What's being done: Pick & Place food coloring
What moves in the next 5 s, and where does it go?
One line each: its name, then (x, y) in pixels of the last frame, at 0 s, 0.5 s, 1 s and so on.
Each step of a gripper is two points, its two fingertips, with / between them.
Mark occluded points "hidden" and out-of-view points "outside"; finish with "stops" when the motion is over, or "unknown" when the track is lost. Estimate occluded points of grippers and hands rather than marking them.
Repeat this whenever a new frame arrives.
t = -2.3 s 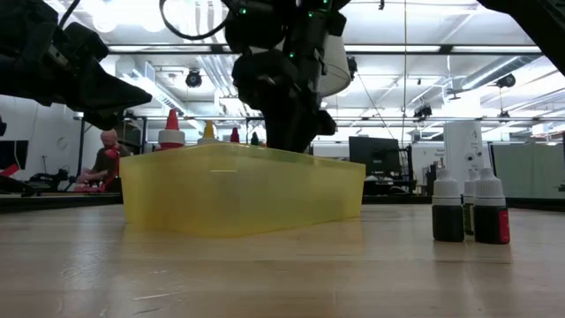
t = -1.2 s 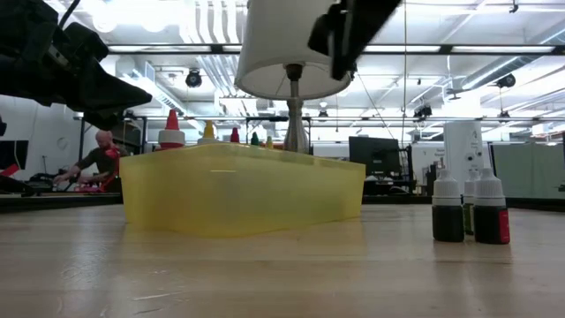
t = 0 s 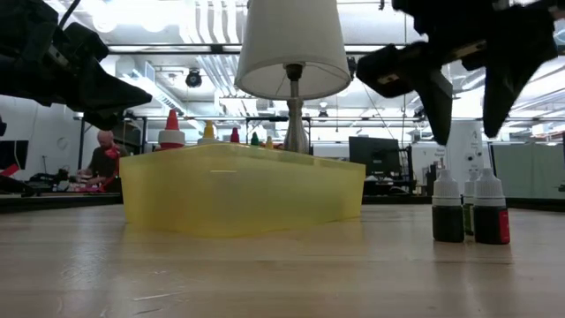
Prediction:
green-label food coloring bottle: (475, 202) (475, 202) (475, 202) (475, 202) (475, 202) (477, 198) (419, 129) (358, 89) (311, 104) (303, 128) (305, 143)
robot's right gripper: (485, 138)/(445, 143) (498, 160)/(457, 165) (499, 172)/(459, 176) (499, 192)/(461, 193) (488, 193)/(461, 194) (479, 191)/(469, 191) (421, 124)/(415, 126) (351, 63)/(350, 68) (300, 93)/(302, 97) (296, 128)/(300, 130) (303, 141)/(306, 142)

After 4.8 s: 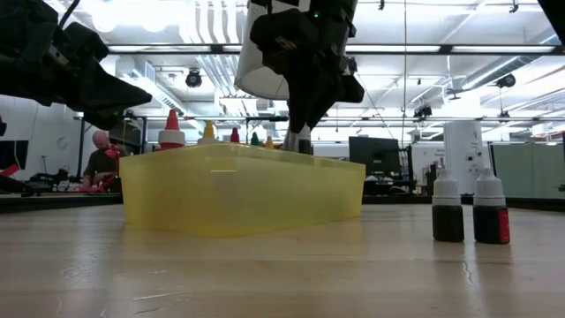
robot's right gripper: (298, 134)/(301, 135) (314, 165)/(317, 166) (312, 180)/(315, 180) (311, 190)/(314, 191) (304, 189)/(308, 189) (303, 189)/(310, 190) (297, 181)/(305, 183) (301, 154)/(307, 157) (325, 93)/(326, 104) (364, 84)/(355, 99) (391, 85)/(374, 105)

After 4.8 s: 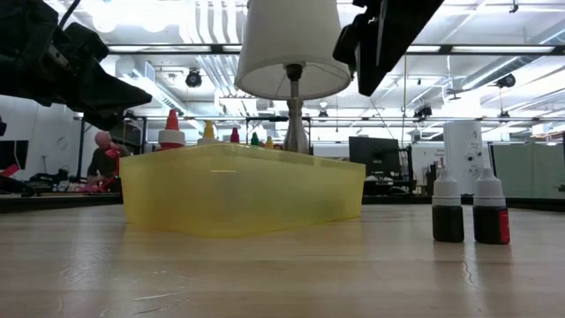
red-label food coloring bottle: (490, 207) (490, 207) (490, 207) (490, 207) (490, 207) (490, 207) (491, 207) (516, 171) (429, 145) (342, 118) (279, 115)
robot's right gripper: (383, 74)/(367, 94) (438, 108)/(414, 125) (501, 110)/(466, 130) (508, 148)/(472, 162) (509, 181)/(473, 190) (509, 198)/(474, 205) (496, 200)/(482, 203) (517, 167)/(509, 169) (411, 73)/(408, 78) (331, 79)/(331, 83) (265, 97)/(266, 101)

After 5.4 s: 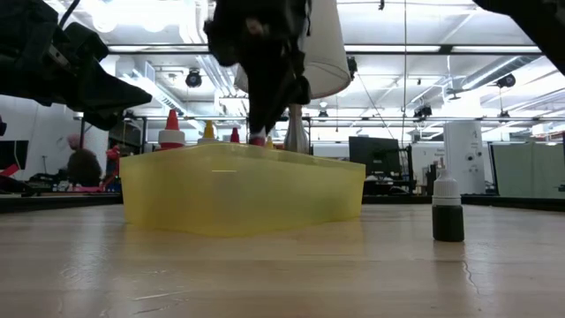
robot's right gripper: (258, 131)/(261, 133) (256, 151)/(260, 152) (250, 169)/(255, 170) (255, 183)/(260, 184) (254, 186)/(258, 186) (253, 186)/(258, 186) (250, 186)/(261, 187) (250, 184)/(260, 184) (241, 163)/(253, 166) (228, 117)/(238, 125) (239, 70)/(244, 86)

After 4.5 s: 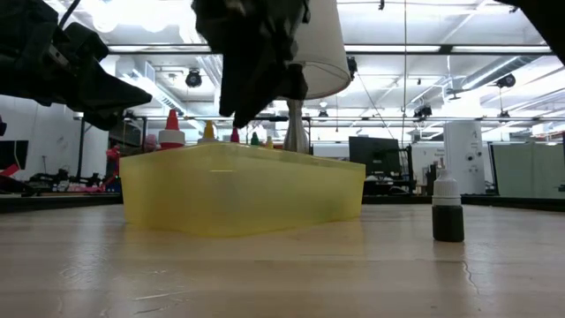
dark food coloring bottle with white cap: (448, 206) (448, 206) (448, 206) (448, 206) (448, 206) (448, 206) (448, 206) (448, 206) (444, 183) (440, 155) (401, 118)
robot's right gripper: (228, 117)/(238, 125) (239, 70)/(244, 86) (330, 61)/(321, 78) (453, 76)/(413, 96) (467, 114)/(418, 130) (465, 171)/(420, 174) (466, 213)/(421, 209) (468, 209)/(426, 208) (446, 201)/(436, 201) (444, 171)/(436, 172) (357, 64)/(353, 68)

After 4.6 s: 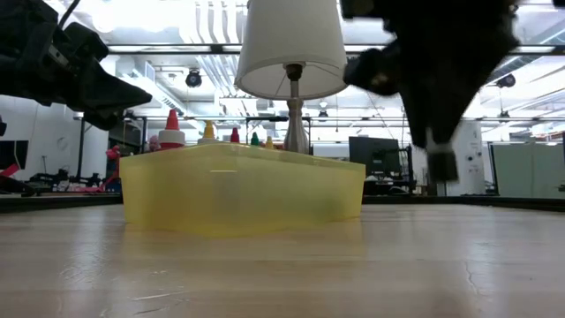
dark food coloring bottle with white cap: (440, 149) (391, 110) (343, 70) (307, 61) (290, 96) (274, 131) (268, 151) (269, 161) hidden hidden hidden
robot's right gripper: (435, 148)/(426, 149) (342, 53)/(339, 57) (321, 36)/(319, 40) (290, 41)/(290, 45) (262, 79)/(263, 82) (262, 126)/(263, 128) (256, 142)/(259, 144) (260, 151)/(263, 153) (261, 163)/(264, 163) (277, 162)/(280, 163) (268, 179)/(272, 179)

